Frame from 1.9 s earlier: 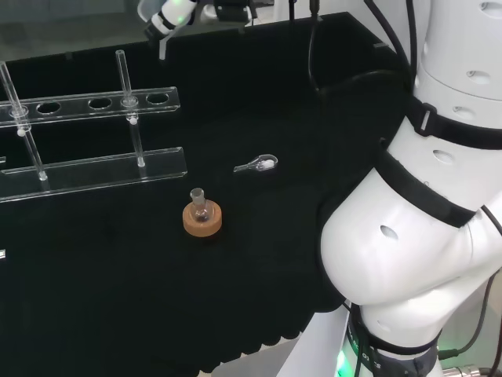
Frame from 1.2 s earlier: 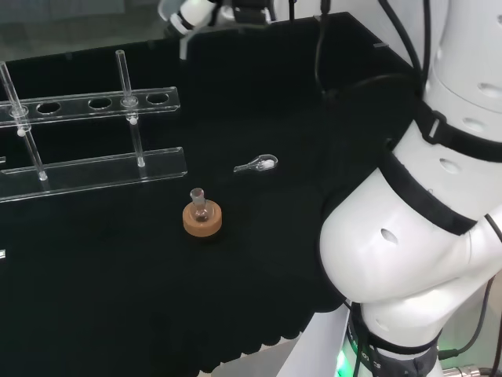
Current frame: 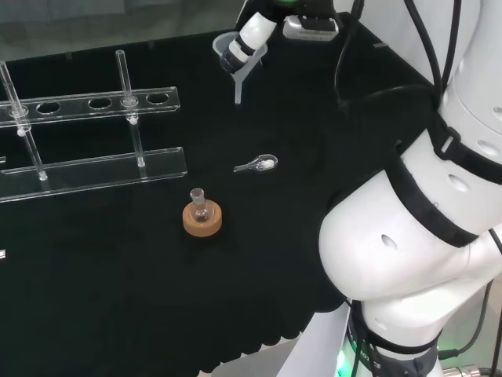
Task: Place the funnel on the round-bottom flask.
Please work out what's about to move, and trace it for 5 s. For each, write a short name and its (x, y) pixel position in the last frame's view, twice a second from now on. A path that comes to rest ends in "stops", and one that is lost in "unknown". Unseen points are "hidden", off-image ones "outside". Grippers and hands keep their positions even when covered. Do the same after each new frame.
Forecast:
translucent plastic funnel: (239, 60) (203, 88) (176, 119) (175, 132) (176, 139) (179, 143) (181, 148) (181, 153) (182, 156) (185, 157) (191, 162)
robot's hand: (243, 62) (206, 91) (179, 122) (178, 134) (185, 143) (185, 148) (184, 149) (181, 155) (184, 160) (189, 159) (195, 164)

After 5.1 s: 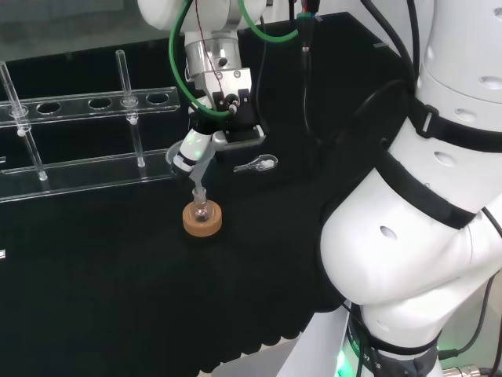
translucent plastic funnel: (193, 163) (187, 169) (189, 171) (190, 174) (192, 175) (195, 174) stops
robot's hand: (195, 166) (190, 172) (187, 173) (192, 180) (194, 183) (196, 182) (195, 186) (196, 187) (196, 188) (196, 187) (197, 182)

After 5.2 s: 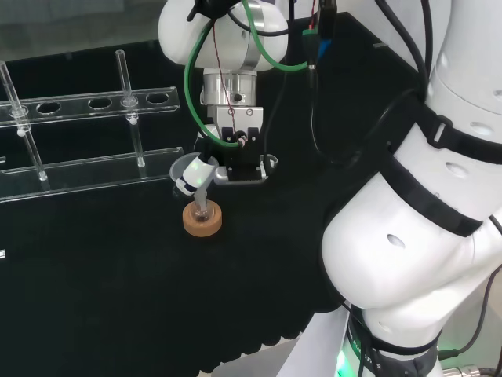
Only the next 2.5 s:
robot's hand: (196, 181) (194, 182) (191, 181) (190, 169) (179, 153) (187, 110)

